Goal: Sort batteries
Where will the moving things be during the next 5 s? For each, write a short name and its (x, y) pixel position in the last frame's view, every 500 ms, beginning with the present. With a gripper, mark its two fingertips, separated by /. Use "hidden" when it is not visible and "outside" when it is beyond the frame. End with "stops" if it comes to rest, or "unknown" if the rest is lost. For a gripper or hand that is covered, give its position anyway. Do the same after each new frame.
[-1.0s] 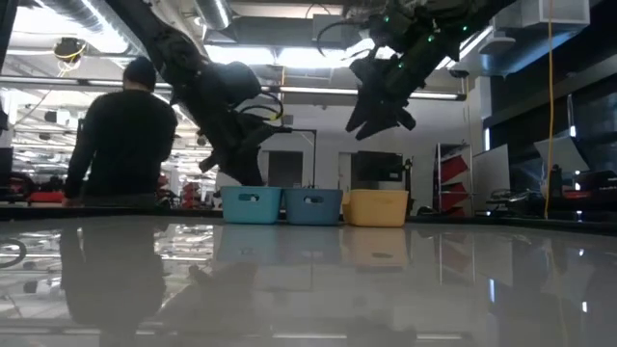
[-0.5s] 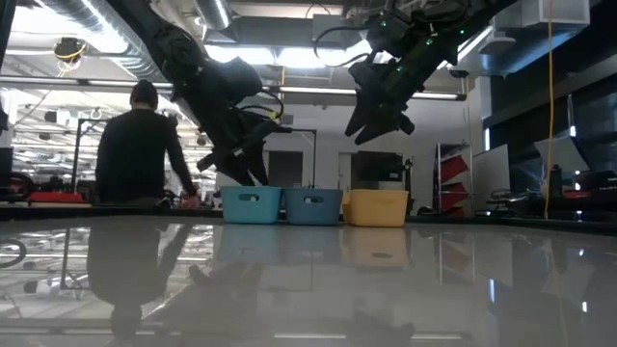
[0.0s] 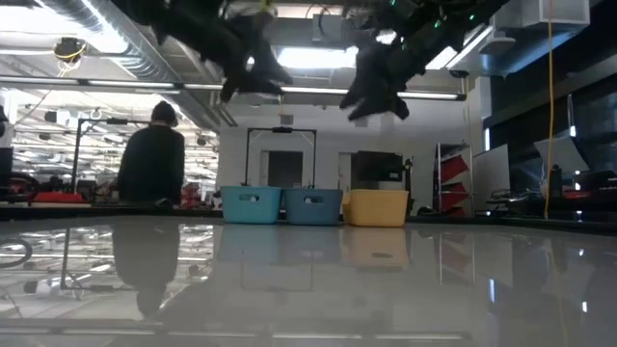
robot's left gripper: (283, 97)/(290, 89) (283, 8)/outside outside (198, 18)/(197, 13) (165, 48)/(165, 47) (154, 58)/(154, 58) (155, 63)/(155, 63) (155, 64)/(155, 64) (146, 106)/(146, 106) (148, 129)/(148, 128) (163, 95)/(163, 95)
robot's right gripper: (342, 112)/(350, 123) (359, 39)/(364, 55) outside/(394, 16) (427, 3)/(422, 25) (450, 17)/(443, 38) (474, 46)/(465, 67) (493, 54)/(480, 76) (502, 58)/(487, 79) (492, 99)/(481, 113) stops

